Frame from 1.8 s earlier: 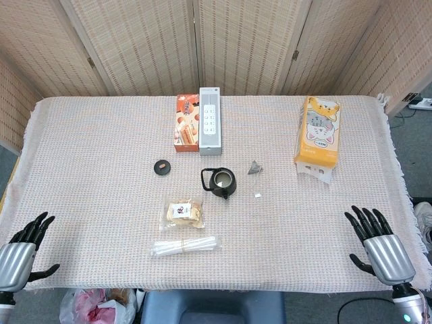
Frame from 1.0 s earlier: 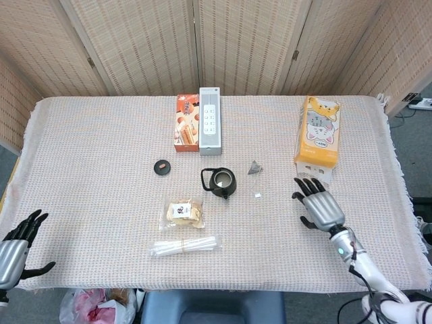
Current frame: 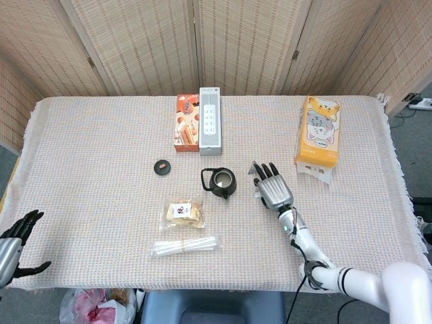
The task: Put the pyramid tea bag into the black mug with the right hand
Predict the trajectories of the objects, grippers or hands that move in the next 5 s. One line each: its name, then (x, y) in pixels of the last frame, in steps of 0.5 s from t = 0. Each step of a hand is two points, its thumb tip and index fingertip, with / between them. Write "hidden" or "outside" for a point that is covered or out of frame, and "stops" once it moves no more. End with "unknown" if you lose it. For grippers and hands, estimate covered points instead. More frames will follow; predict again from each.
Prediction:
pyramid tea bag: (254, 169) (254, 169) (254, 169) (254, 169) (254, 169) (243, 190) (234, 186) (220, 195) (220, 190) (222, 180) (223, 174)
left robot hand: (51, 263)/(43, 213) (50, 262)/(42, 212) (51, 261)/(42, 211) (50, 260)/(41, 211) (50, 260)/(41, 211) (50, 260)/(42, 211) (49, 260)/(40, 211) (47, 259)/(37, 210) (45, 257)/(35, 208) stops
right robot hand: (262, 198)/(255, 184) (258, 200)/(252, 188) (257, 198)/(254, 189) (257, 196)/(256, 192) (255, 193)/(255, 190) (249, 184)/(252, 183) (239, 173)/(243, 173) (231, 166)/(235, 166) (225, 163)/(229, 164) (224, 160)/(228, 162) (225, 166)/(229, 167)

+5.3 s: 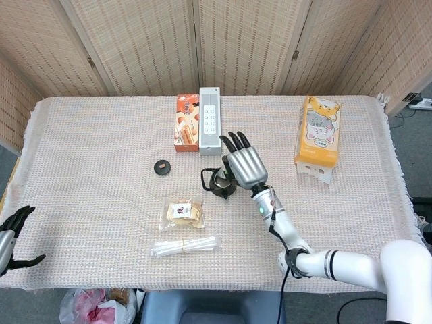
right robot hand: (225, 172)/(229, 173) (224, 177)/(227, 176) (223, 180)/(226, 179) (230, 180)/(233, 179) (241, 178)/(244, 177) (259, 201)/(246, 171) (264, 210)/(247, 173) (263, 212)/(245, 176) (255, 208)/(236, 185) (245, 204)/(231, 188) (239, 200)/(226, 185)

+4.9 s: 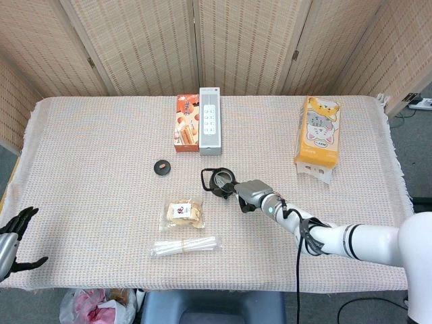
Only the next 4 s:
right robot hand: (240, 200)/(227, 186) (235, 196)/(221, 181) (232, 195)/(220, 181) (231, 195)/(220, 181) (233, 195)/(221, 181) (235, 194)/(223, 179) (244, 186)/(226, 169) (311, 201)/(298, 165) (357, 240)/(356, 198)

